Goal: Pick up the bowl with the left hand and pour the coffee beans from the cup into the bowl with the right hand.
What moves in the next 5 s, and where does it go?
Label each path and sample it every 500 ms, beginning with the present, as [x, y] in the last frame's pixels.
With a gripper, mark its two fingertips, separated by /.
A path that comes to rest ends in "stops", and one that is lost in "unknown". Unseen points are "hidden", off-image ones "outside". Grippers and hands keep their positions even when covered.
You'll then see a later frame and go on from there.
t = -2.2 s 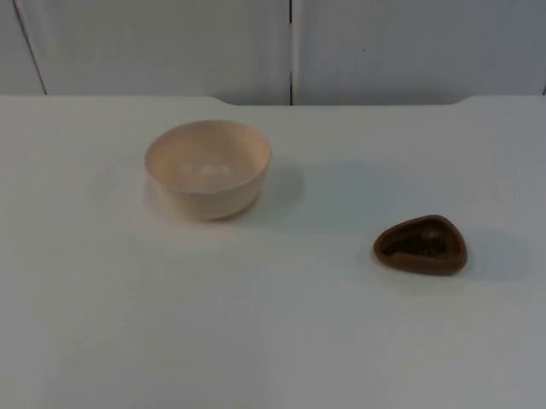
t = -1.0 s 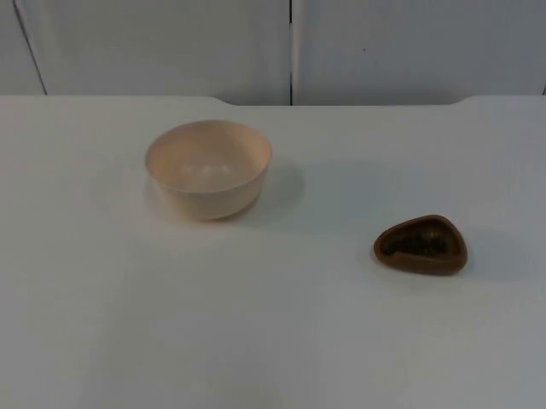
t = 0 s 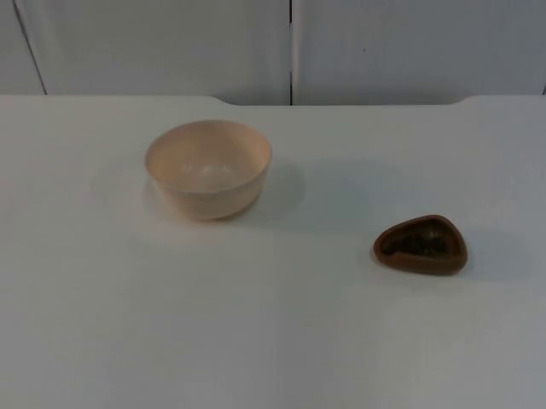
robot's left gripper: outside outside outside [34, 52]/[122, 37] [74, 107]/[154, 90] [115, 126]/[185, 103] [99, 157]/[164, 128] [121, 167]/[180, 135] [120, 185]/[177, 155] [135, 184]/[163, 170] [149, 183]/[150, 182]

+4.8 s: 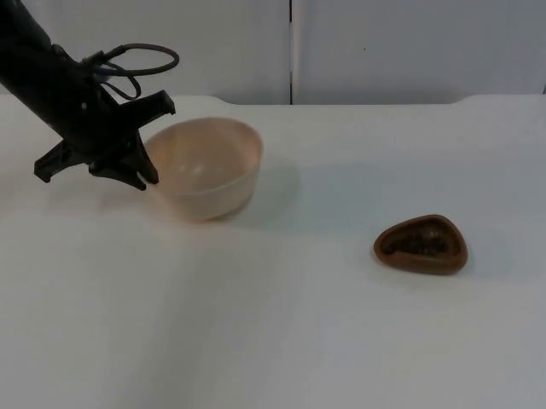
pale pink bowl: [201, 169] [199, 167] [223, 157] [243, 175] [254, 220] [290, 272] [305, 288] [306, 279] [306, 272] stops
robot's left gripper: [145, 182]/[154, 177] [150, 186]/[151, 186] [174, 171]/[174, 171] [195, 168]/[196, 168] [163, 208]/[164, 207] [205, 257]/[206, 257] [234, 266]/[235, 267] [228, 275]/[229, 275] [229, 261]/[230, 261] stops

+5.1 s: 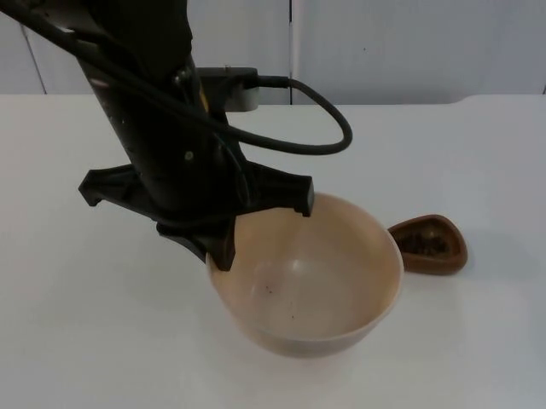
robot's right gripper: outside outside outside outside [517, 160]/outside [480, 179]/outside [449, 195]/[526, 182] [429, 236]/[501, 225] [429, 231]/[494, 223] [431, 237]/[493, 229] [435, 244]/[482, 238]

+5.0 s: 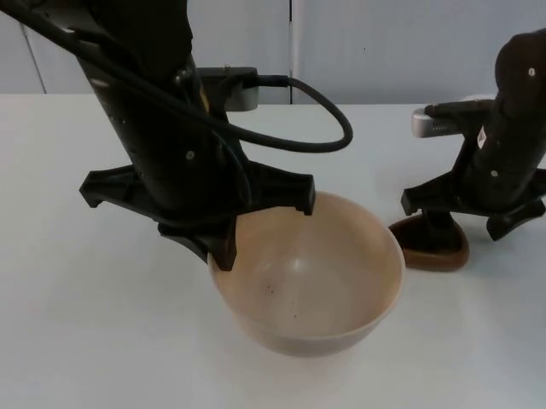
brown wooden cup: [423, 242] [427, 236] [433, 233] [470, 166] [505, 108] [520, 86] [507, 93] [473, 110] [419, 125] [416, 114] [406, 88]
coffee beans: [419, 243] [423, 237] [428, 236] [465, 172] [503, 115] [521, 93] [504, 104] [457, 122] [399, 137] [396, 130] [385, 109]
robot's right gripper: [435, 244]/[482, 238] [450, 239]/[462, 237] [455, 232]/[466, 231] [488, 158]/[499, 156] outside outside outside [488, 102]/[501, 98] [443, 105]/[455, 98] [432, 89]/[444, 79] [413, 37]/[423, 23]

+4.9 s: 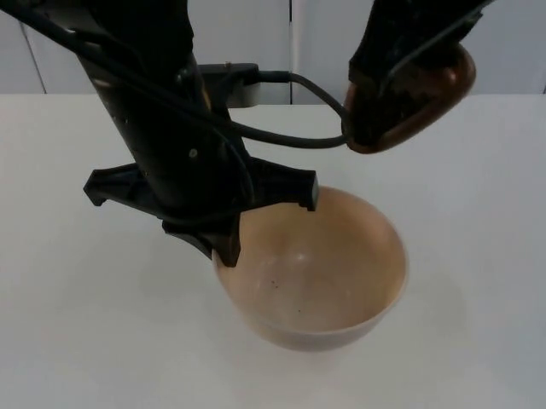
brown wooden cup: [408, 94] [398, 63] [389, 42] [378, 34] [366, 30] [354, 25] [343, 21] [341, 18] [348, 24] [370, 30] [393, 53]
coffee beans: [386, 113] [378, 93] [369, 77] [351, 136] [329, 214] [308, 292] [304, 309] stops
robot's right gripper: [417, 55]/[428, 41] [400, 19]/[408, 3] outside outside outside outside outside outside outside outside outside

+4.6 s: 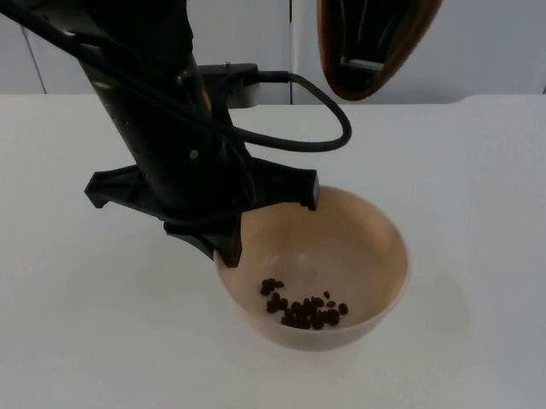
pale pink bowl: [312, 267] [314, 266] [315, 265] [317, 264] [309, 246] [304, 246] [286, 258] [268, 258] [264, 256] [260, 257] [254, 261]
brown wooden cup: [375, 31] [398, 58] [420, 86] [443, 113] [445, 95] [449, 131] [476, 185] [462, 237] [434, 254] [428, 262] [428, 262]
coffee beans: [304, 308] [306, 308] [308, 307] [310, 306] [301, 288] [296, 287] [279, 297] [262, 294] stops
robot's left gripper: [235, 259]/[235, 259] [235, 260]/[236, 260] [236, 259]/[236, 259] [239, 256]/[240, 256] [235, 234]/[236, 234] [241, 245]/[242, 245] [211, 252]/[212, 252] [206, 250]/[207, 250] [204, 247]/[205, 247] [202, 246]/[203, 246] [168, 245]/[228, 258]
robot's right gripper: outside [401, 2]/outside [424, 79]/[432, 67] [457, 90]/[466, 84] [469, 50]/[479, 46] [468, 119]/[478, 115] [501, 177]/[512, 175] [487, 237]/[497, 235] [455, 249]/[464, 247] [451, 258]/[462, 256] [434, 254]/[476, 246]

